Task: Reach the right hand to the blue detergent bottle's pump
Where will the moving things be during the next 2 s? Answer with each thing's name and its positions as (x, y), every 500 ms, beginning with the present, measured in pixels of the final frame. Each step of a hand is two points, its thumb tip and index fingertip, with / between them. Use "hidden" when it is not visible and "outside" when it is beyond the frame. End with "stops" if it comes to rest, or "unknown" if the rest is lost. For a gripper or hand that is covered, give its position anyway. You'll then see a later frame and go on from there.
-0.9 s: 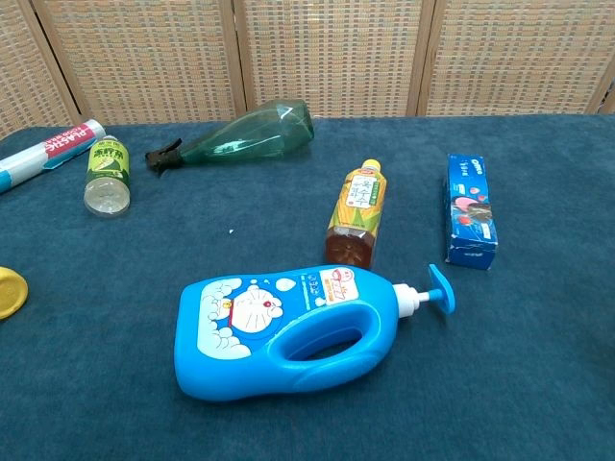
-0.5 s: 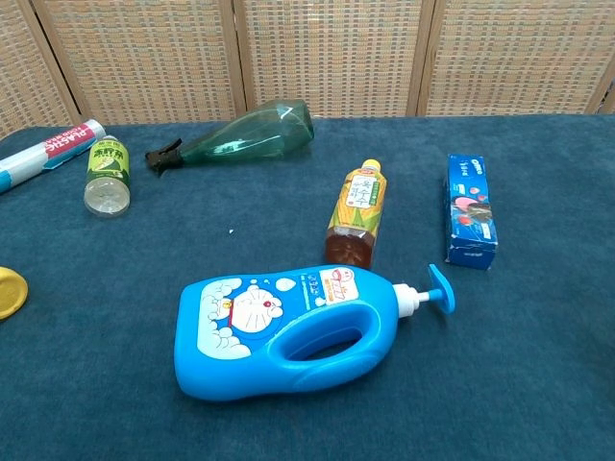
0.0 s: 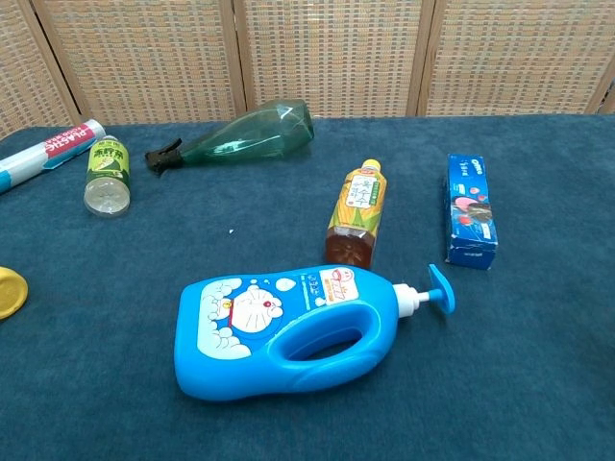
five-fingered robot hand: outside outside (496, 203)/(421, 123) (405, 269)/(326, 249) (374, 312)/(300, 299)

